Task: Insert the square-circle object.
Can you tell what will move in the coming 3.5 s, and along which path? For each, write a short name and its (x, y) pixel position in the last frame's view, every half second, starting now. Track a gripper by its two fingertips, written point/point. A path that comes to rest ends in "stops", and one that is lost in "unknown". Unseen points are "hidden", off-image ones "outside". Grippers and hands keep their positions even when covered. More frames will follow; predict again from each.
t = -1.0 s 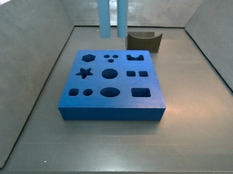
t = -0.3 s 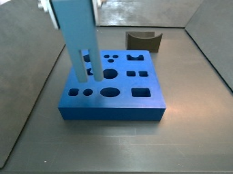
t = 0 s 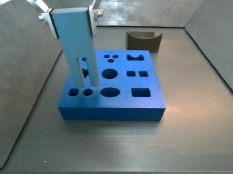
light blue square-circle peg: (77, 45) (74, 57) (65, 62) (62, 71) (58, 78) (57, 81) (59, 85) (59, 87)
blue board with shaped holes: (112, 83) (112, 83) (108, 84) (103, 87) (100, 89) (99, 90) (100, 92) (99, 92)
gripper: (87, 33)/(64, 35) (84, 46)/(63, 47) (73, 53)/(53, 54) (70, 65)/(50, 65) (66, 71)/(46, 71) (66, 74)/(45, 75) (68, 79)/(48, 80) (68, 80)/(48, 81)

